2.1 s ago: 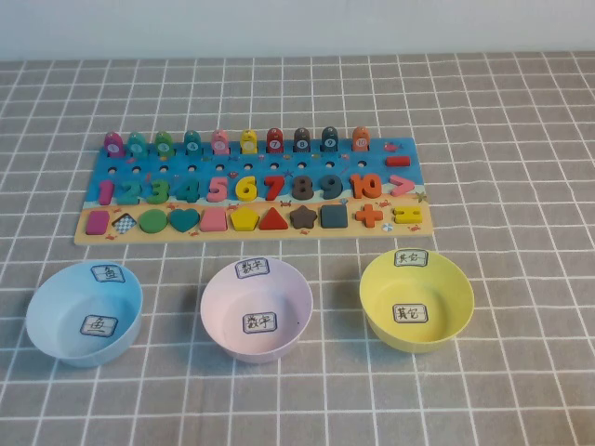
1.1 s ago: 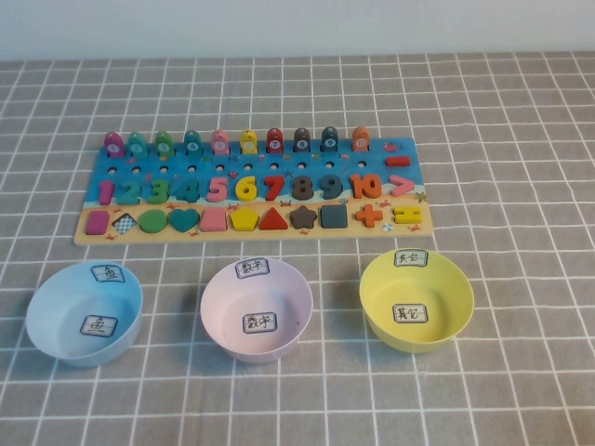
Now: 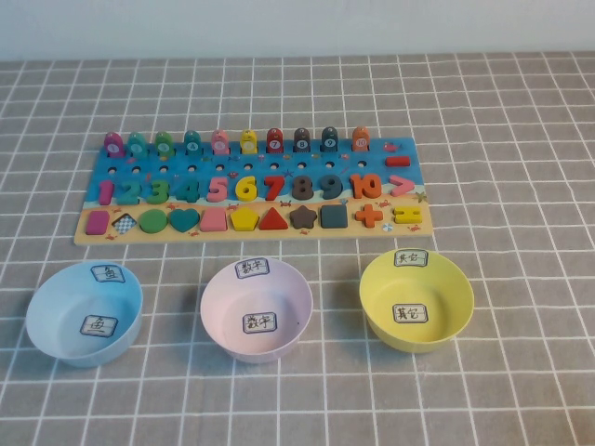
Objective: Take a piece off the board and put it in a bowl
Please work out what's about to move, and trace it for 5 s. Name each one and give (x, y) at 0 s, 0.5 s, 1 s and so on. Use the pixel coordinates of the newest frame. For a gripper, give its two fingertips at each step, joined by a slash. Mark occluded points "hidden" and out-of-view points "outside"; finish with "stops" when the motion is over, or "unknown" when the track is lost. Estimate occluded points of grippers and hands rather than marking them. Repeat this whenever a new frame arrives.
robot's left gripper: outside outside (86, 208)/(86, 208) (89, 190)/(89, 190) (69, 213)/(92, 217) (77, 211)/(102, 215) (82, 214)/(107, 218) (74, 209)/(105, 213) (79, 217)/(109, 221) (82, 223)/(112, 227) (82, 223)/(110, 227)

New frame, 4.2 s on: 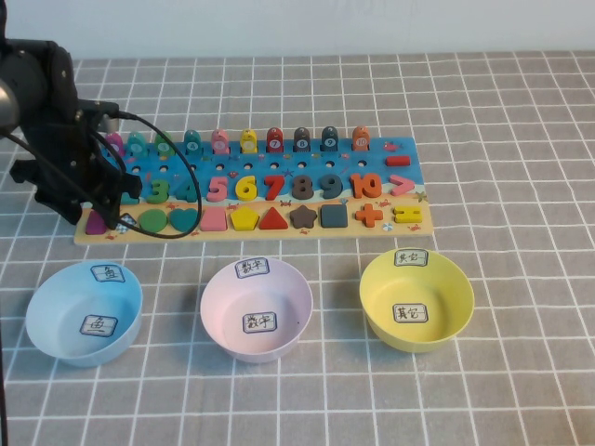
magenta rectangular block: (98, 222) (98, 222) (98, 222) (98, 222) (97, 222) (96, 222) (96, 222) (94, 214) (102, 181) (118, 150) hidden
robot's left gripper: (80, 218)/(110, 222) (81, 223)/(111, 227) (84, 224)/(109, 227) (85, 220)/(108, 223) (85, 223)/(106, 225) (88, 222)/(103, 223) (88, 221)/(103, 223) (86, 213)/(101, 214) (79, 173)/(95, 175) (135, 162)/(153, 167) (300, 274)/(315, 285)

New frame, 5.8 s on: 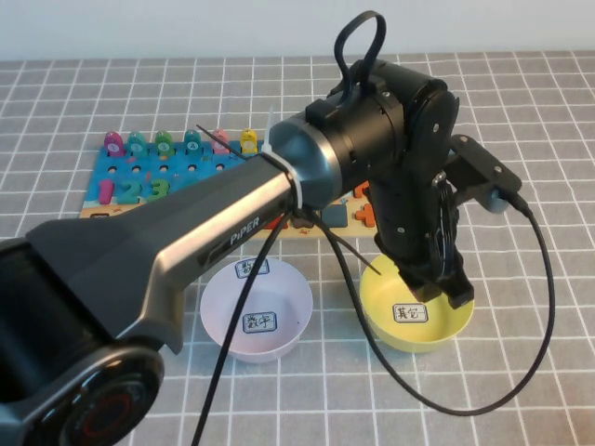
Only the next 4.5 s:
robot's left gripper: (418, 277)/(429, 291) (413, 297)/(422, 311) (399, 304)/(409, 318) (394, 296)/(414, 322) (298, 188)/(300, 189) (151, 201)/(152, 201) (88, 278)/(88, 279) (81, 245)/(81, 246) outside outside

